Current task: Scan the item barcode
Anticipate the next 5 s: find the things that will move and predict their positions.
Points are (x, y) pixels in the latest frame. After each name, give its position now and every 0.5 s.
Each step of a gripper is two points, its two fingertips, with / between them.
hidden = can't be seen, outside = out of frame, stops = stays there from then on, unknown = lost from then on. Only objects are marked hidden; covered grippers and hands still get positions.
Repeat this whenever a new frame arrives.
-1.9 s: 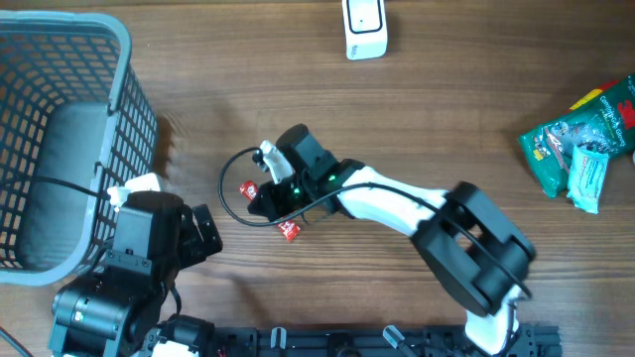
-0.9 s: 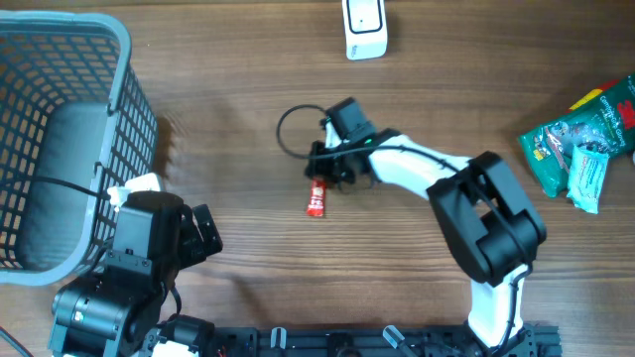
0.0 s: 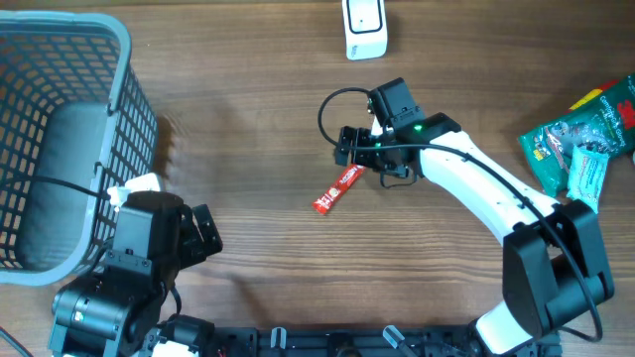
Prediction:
red stick sachet: (342, 184) (342, 184) (342, 184) (345, 198) (342, 206) (334, 192) (332, 183) (332, 184) (332, 184) (337, 192) (349, 193)
robot's right gripper: (335, 154)/(376, 164) (325, 177)/(348, 189) (339, 178)/(351, 186) (347, 195)/(348, 195) (345, 204)/(345, 205) (334, 189)/(334, 189) (330, 177)/(331, 178) (331, 178)/(331, 178) (331, 178)/(331, 178) (331, 178)/(331, 178) (341, 200)/(342, 200)

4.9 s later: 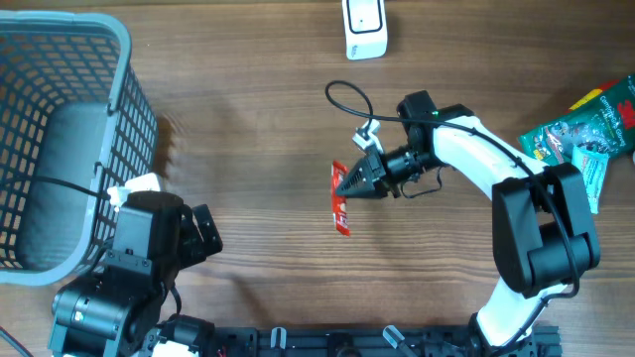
red stick sachet: (340, 198) (384, 174) (423, 146) (395, 75) (387, 28) (405, 28) (464, 51) (534, 74) (540, 81) (545, 88) (548, 91)
robot's right gripper: (337, 193)/(338, 194) (383, 200)/(383, 200) (437, 136)/(438, 136) (402, 70)/(402, 70) (392, 9)/(392, 10) (403, 11)/(403, 11) (495, 38)/(495, 39) (560, 74)/(560, 80) (549, 76)/(555, 86) (590, 43)/(597, 57) (572, 116)/(581, 129)

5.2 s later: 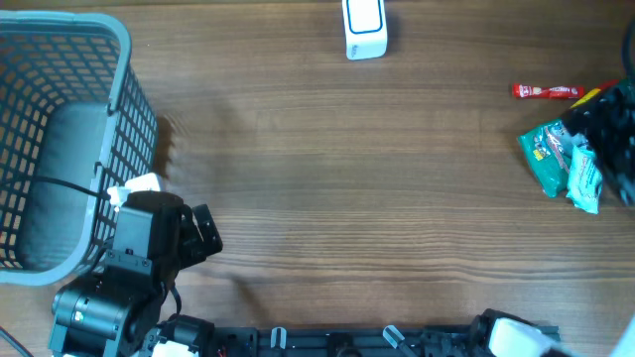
robot's left gripper: (148, 235)/(206, 216) (148, 235)/(206, 216) (148, 235)/(206, 216) (148, 235)/(206, 216) (148, 235)/(206, 216) (148, 235)/(206, 216) (148, 235)/(206, 216) (148, 235)/(206, 216) (151, 214)/(208, 195) (165, 192)/(211, 180) (168, 189)/(215, 183)
robot's right gripper: (564, 115)/(599, 159) (548, 193)/(602, 231) (494, 275)/(570, 269) (446, 218)/(507, 183) (448, 193)/(508, 168) (447, 191)/(498, 178) stops

